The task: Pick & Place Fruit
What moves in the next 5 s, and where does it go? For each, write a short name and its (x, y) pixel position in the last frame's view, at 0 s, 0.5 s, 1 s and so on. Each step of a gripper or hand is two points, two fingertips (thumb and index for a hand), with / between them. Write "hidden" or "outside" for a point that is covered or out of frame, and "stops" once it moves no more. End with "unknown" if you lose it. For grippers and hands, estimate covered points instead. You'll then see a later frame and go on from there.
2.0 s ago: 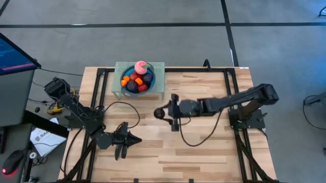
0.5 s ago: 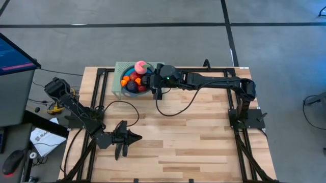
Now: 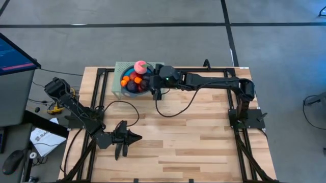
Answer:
dark purple plum: (144, 85) (145, 85) (145, 85) (145, 85) (137, 85) (129, 86) stops
robot's left gripper: (142, 138)/(142, 138) (142, 138)/(142, 138) (142, 137)/(142, 137) (153, 119)/(153, 119) (137, 104)/(137, 104) (127, 104)/(127, 104) (131, 116)/(131, 116) (134, 134)/(134, 134) (122, 156)/(122, 156) (119, 145)/(124, 147) (118, 139)/(123, 141)
robot's right gripper: (145, 87)/(146, 76) (158, 96)/(158, 85) (194, 107)/(195, 101) (221, 106)/(221, 101) (231, 102)/(230, 98) (231, 102)/(230, 98) (231, 102)/(230, 98) (232, 101)/(230, 97) (229, 102)/(227, 97) (219, 105)/(218, 102) (207, 121)/(205, 116)

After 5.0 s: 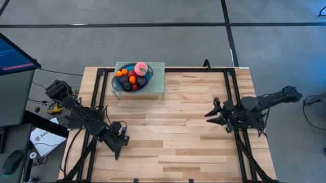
black knife: (120, 144) (121, 143) (141, 145) (158, 140) (158, 139) (158, 140) (158, 142) (160, 145) (162, 142) (166, 106) (162, 81)
robot's left gripper: (118, 139)/(123, 141) (120, 139)/(122, 140) (141, 142)/(143, 143) (159, 137)/(161, 138) (159, 137)/(161, 138) (159, 139)/(160, 141) (159, 139)/(160, 142) (159, 136)/(162, 141) (151, 126)/(153, 136) (137, 127)/(140, 137) (138, 128)/(141, 138)
robot's right gripper: (207, 121)/(205, 116) (201, 133)/(199, 128) (202, 136)/(200, 132) (197, 134)/(195, 130) (177, 135)/(172, 126) (168, 140)/(162, 132) (167, 137)/(165, 134) (169, 141)/(168, 139) (174, 146)/(173, 143) (175, 112)/(176, 109) (171, 88)/(174, 87)

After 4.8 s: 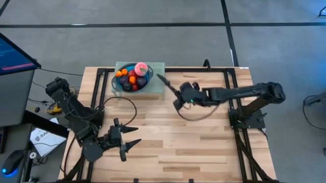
black knife: (168, 84) (156, 77) (155, 77) (155, 78) (155, 78) (155, 78) (154, 79) stops
robot's right gripper: (175, 95)/(177, 92) (161, 86)/(164, 85) (159, 87)/(163, 84) (164, 96)/(168, 88) (163, 95)/(166, 87) (161, 92)/(164, 84) (159, 97)/(162, 89) (156, 99)/(158, 91) (158, 101)/(158, 92) (158, 96)/(158, 95) (155, 95)/(155, 95)

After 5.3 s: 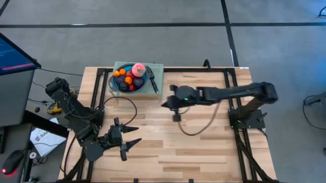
robot's left gripper: (139, 128)/(142, 138) (140, 127)/(143, 136) (143, 120)/(147, 129) (138, 113)/(138, 118) (125, 110)/(125, 110) (124, 111)/(124, 111) (127, 111)/(127, 111) (129, 112)/(129, 113) stops
robot's right gripper: (160, 104)/(160, 104) (199, 116)/(199, 116) (214, 106)/(214, 106) (209, 108)/(209, 108) (208, 108)/(208, 108) (208, 108)/(208, 108) (208, 109)/(208, 109) (208, 109)/(208, 109) (208, 109)/(208, 109) (206, 115)/(206, 115) (205, 114)/(205, 114)

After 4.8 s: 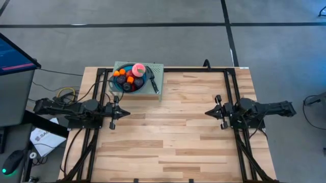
human hand: outside outside outside outside outside outside outside outside outside (10, 162)/(4, 151) (14, 161)/(12, 149)

